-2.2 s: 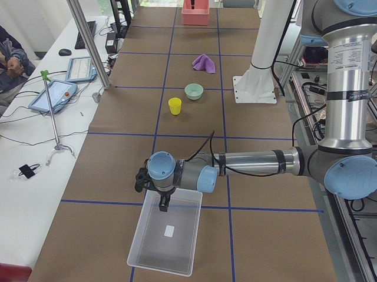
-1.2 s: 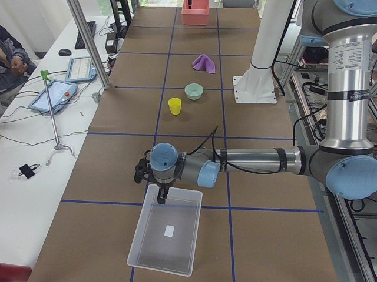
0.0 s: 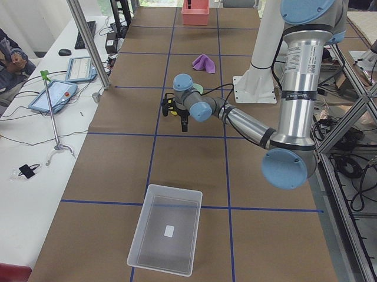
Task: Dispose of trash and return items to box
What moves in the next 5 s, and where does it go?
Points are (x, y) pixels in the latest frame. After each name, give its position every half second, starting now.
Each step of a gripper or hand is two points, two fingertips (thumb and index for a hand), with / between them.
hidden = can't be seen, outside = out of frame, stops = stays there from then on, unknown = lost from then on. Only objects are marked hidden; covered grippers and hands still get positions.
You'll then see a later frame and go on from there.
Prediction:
yellow cup: (175, 106) (175, 106) (175, 106) (175, 106) (175, 106) (170, 106) (165, 114) (165, 150) (166, 186) (167, 207) hidden
robot's left gripper: (185, 131)/(185, 117) (188, 113)/(187, 102) (182, 113)/(181, 102) (177, 116)/(176, 105) (175, 116)/(173, 108) (173, 110)/(173, 110) (165, 117)/(165, 117) (156, 163)/(156, 163) (157, 205)/(157, 204) (165, 219)/(165, 219) (164, 226)/(164, 225)

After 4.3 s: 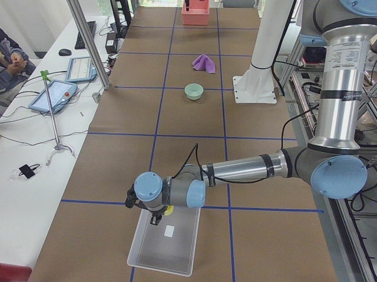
robot's left gripper: (163, 214)/(163, 214) (165, 224)/(165, 224) (163, 225)/(163, 224) (163, 220)/(163, 220) (163, 219)/(163, 217) (157, 218)/(161, 203) (150, 199)/(155, 179) (166, 143)/(167, 127) (185, 110)/(185, 98) (191, 105)/(191, 95) (194, 105)/(194, 95)
robot's right gripper: (188, 10)/(187, 5) (188, 11)/(187, 6) (188, 12)/(187, 7) (188, 13)/(187, 8) (188, 13)/(187, 8) (187, 14)/(186, 9) (187, 14)/(186, 9) (186, 14)/(185, 10) (185, 17)/(185, 12) stops

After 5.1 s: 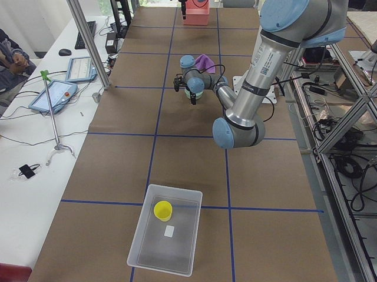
pale green bowl: (194, 91) (187, 97) (180, 102) (173, 108) hidden hidden (165, 228) (168, 236) (168, 241) (168, 247) (168, 250)
human hand on the left: (15, 63)/(22, 66) (15, 63)/(22, 66) (15, 63)/(22, 66) (15, 63)/(22, 66) (15, 62)/(24, 63) (16, 61)/(27, 60) (16, 61)/(27, 60) (16, 61)/(27, 61) (15, 62)/(25, 62) (15, 62)/(22, 63) (15, 63)/(22, 64)
robot's left gripper: (194, 105)/(194, 95) (194, 99)/(194, 96) (188, 93)/(188, 93) (176, 113)/(176, 113) (161, 182)/(161, 181) (158, 226)/(158, 226) (165, 246)/(165, 245) (170, 254)/(170, 253) (167, 256)/(167, 254) (147, 252)/(150, 228) (141, 211)/(143, 187)
robot's right gripper: (185, 18)/(185, 13) (185, 19)/(185, 14) (185, 19)/(185, 14) (185, 19)/(185, 14) (185, 18)/(185, 13) (185, 18)/(185, 13) (185, 19)/(185, 13) (185, 18)/(185, 13) (185, 19)/(185, 13) (186, 21)/(187, 16) (190, 36)/(192, 30)

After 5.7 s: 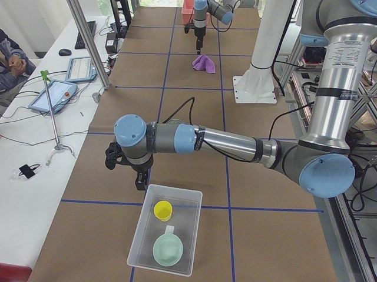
purple cloth: (204, 63) (204, 63) (204, 63) (203, 59) (201, 38) (198, 18) (196, 2) (197, 5) (198, 8) stops
human hand on the left: (15, 63)/(23, 64) (16, 65)/(23, 66) (16, 66)/(23, 67) (17, 67)/(24, 69) (20, 68)/(27, 69) (23, 69)/(30, 69) (25, 69)/(33, 69) (25, 70)/(33, 69) (25, 69)/(33, 70) (25, 67)/(34, 68) (25, 65)/(34, 67)
human hand on the right: (11, 59)/(13, 65) (13, 60)/(16, 67) (16, 61)/(19, 68) (19, 62)/(23, 70) (22, 62)/(27, 69) (26, 63)/(31, 68) (27, 61)/(32, 65) (15, 50)/(19, 49) (9, 45)/(11, 41) (16, 51)/(20, 50) (23, 57)/(29, 60)
robot's left gripper: (145, 185)/(149, 164) (147, 182)/(151, 160) (147, 181)/(151, 159) (146, 180)/(150, 158) (146, 180)/(149, 159) (147, 183)/(150, 161) (148, 183)/(150, 161) (148, 183)/(150, 161) (147, 182)/(150, 161) (146, 182)/(150, 161) (151, 192)/(158, 171)
robot's right gripper: (199, 54)/(201, 48) (200, 59)/(202, 53) (201, 59)/(202, 55) (202, 53)/(202, 53) (195, 26)/(195, 26) outside outside outside outside outside outside

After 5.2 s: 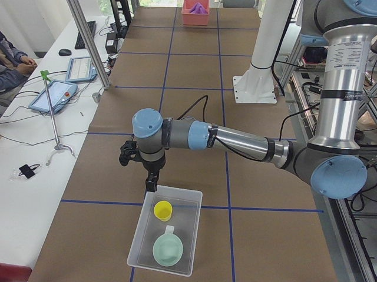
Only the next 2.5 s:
human hand on the left: (25, 64)/(34, 66) (26, 67)/(34, 67) (26, 66)/(35, 66) (27, 64)/(36, 64) (27, 62)/(36, 63) (25, 57)/(34, 57)
robot's right gripper: outside (184, 3)/outside (188, 3)/outside (190, 5)/outside stops

